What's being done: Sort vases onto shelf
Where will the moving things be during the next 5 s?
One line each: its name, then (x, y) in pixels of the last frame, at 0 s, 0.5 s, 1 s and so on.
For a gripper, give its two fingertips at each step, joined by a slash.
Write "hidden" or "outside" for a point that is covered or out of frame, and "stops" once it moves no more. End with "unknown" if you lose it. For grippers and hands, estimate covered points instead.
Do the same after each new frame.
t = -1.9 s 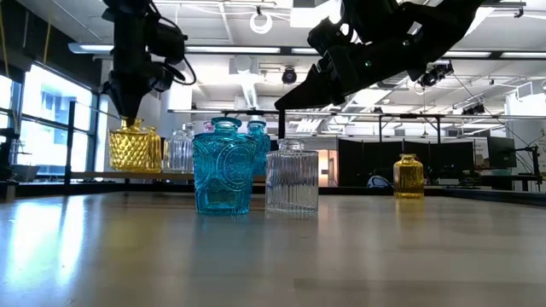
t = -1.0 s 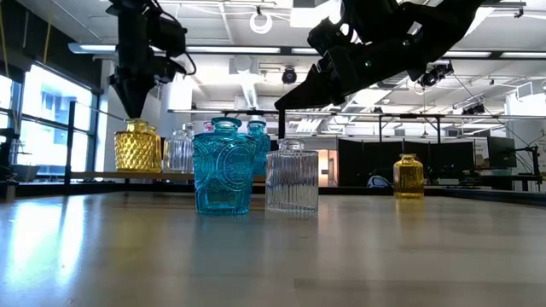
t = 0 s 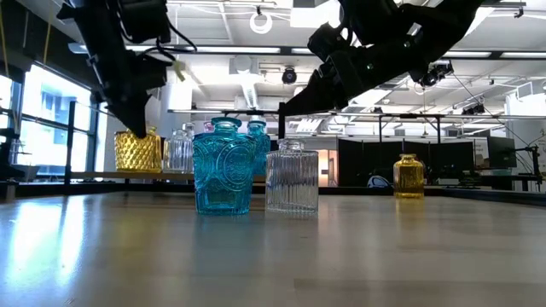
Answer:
robot's left gripper: (144, 137)/(144, 137) (139, 141)/(139, 141) (122, 142)/(122, 142) (127, 145)/(127, 145) (129, 145)/(129, 145) (147, 142)/(147, 142) (143, 146)/(143, 146) (140, 144)/(140, 144) (146, 142)/(146, 142) (122, 137)/(122, 137) (123, 140)/(123, 140)

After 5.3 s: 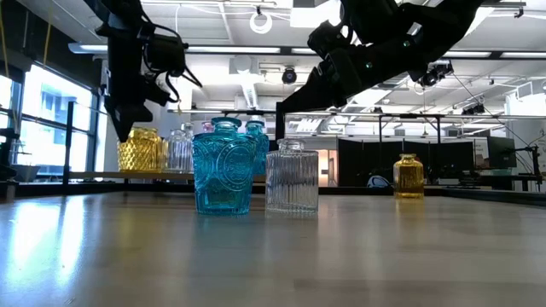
blue embossed glass vase: (224, 167) (224, 167) (224, 167) (224, 167) (224, 167) (224, 167) (224, 166) (213, 140) (217, 128) (225, 122) (232, 122)
robot's left gripper: (123, 140)/(123, 140) (132, 123)/(132, 123) (195, 72)/(195, 72) (187, 73)/(187, 73) (185, 76)/(185, 76) (185, 79)/(185, 79) (185, 80)/(185, 80) (186, 80)/(186, 80) (184, 90)/(184, 90) stops
robot's right gripper: (277, 110)/(277, 110) (277, 110)/(277, 110) (276, 108)/(276, 108) (269, 69)/(269, 72) (238, 51)/(248, 77) (208, 106)/(226, 121) (212, 131)/(225, 138) (204, 116)/(212, 121) (209, 64)/(219, 69) (223, 83)/(231, 86) (220, 106)/(228, 108)

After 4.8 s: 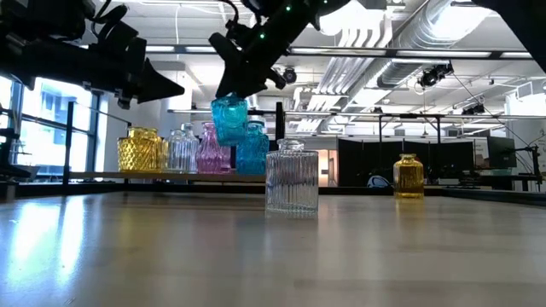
blue embossed glass vase: (229, 118) (235, 128) (240, 138) (244, 146) (245, 146) (247, 147) (252, 148) stops
robot's right gripper: (221, 96)/(229, 99) (226, 113)/(234, 114) (229, 124)/(237, 124) (231, 129)/(239, 129) (230, 130)/(242, 130) (229, 130)/(245, 130) (231, 129)/(247, 128) (232, 126)/(247, 126) (236, 92)/(248, 91) (256, 124)/(256, 123) (258, 135)/(258, 135)

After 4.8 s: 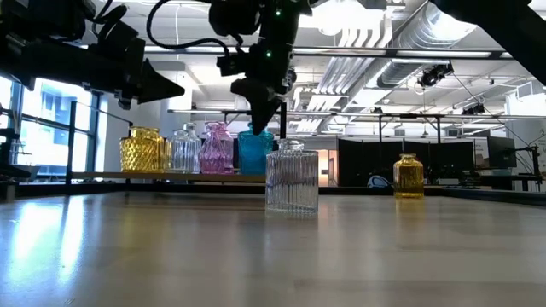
robot's right gripper: (257, 134)/(257, 134) (258, 135)/(258, 135) (256, 121)/(256, 121) (265, 93)/(265, 93) (260, 70)/(260, 70) (286, 80)/(286, 80) (454, 63)/(454, 63) outside outside outside outside

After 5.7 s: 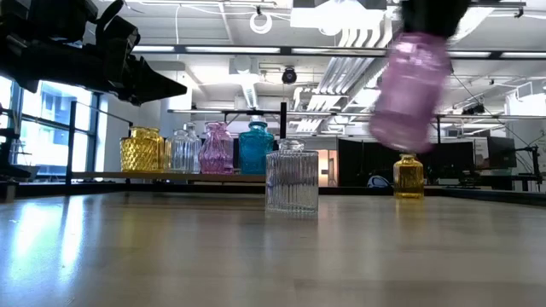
pink ribbed glass vase: (411, 88) (216, 72) (219, 151) (224, 169) (225, 176) stops
robot's left gripper: (187, 90)/(187, 90) (187, 90)/(187, 90) (186, 92)/(186, 92) (186, 94)/(186, 94) (186, 94)/(186, 94) (186, 94)/(186, 94) (185, 100)/(185, 100) (183, 106)/(183, 106) (183, 107)/(183, 107) (191, 105)/(191, 99) (224, 128)/(230, 119)
robot's right gripper: (438, 50)/(434, 66) (241, 46)/(241, 56) (225, 125)/(235, 130) (226, 146)/(239, 149) (223, 150)/(242, 155) (224, 132)/(243, 139) (236, 107)/(237, 107) (167, 117)/(167, 117) (196, 101)/(196, 101) (283, 81)/(283, 81) (312, 99)/(312, 99)

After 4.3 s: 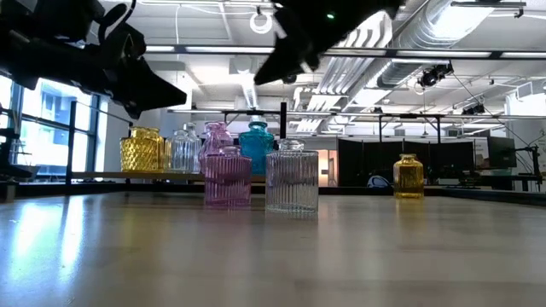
pink ribbed glass vase: (228, 177) (228, 177) (227, 177) (227, 177) (224, 176) (217, 173) (196, 172) (182, 178) (181, 178) stops
robot's left gripper: (185, 101)/(185, 98) (211, 115)/(213, 107) (232, 146)/(241, 140) (228, 152)/(236, 147) (228, 155)/(231, 153) (215, 145)/(214, 146) (208, 128)/(208, 128) (198, 123)/(197, 123) (187, 138)/(186, 137) (182, 151)/(181, 152) (180, 154)/(179, 155)
robot's right gripper: (251, 83)/(251, 83) (311, 98)/(311, 98) stops

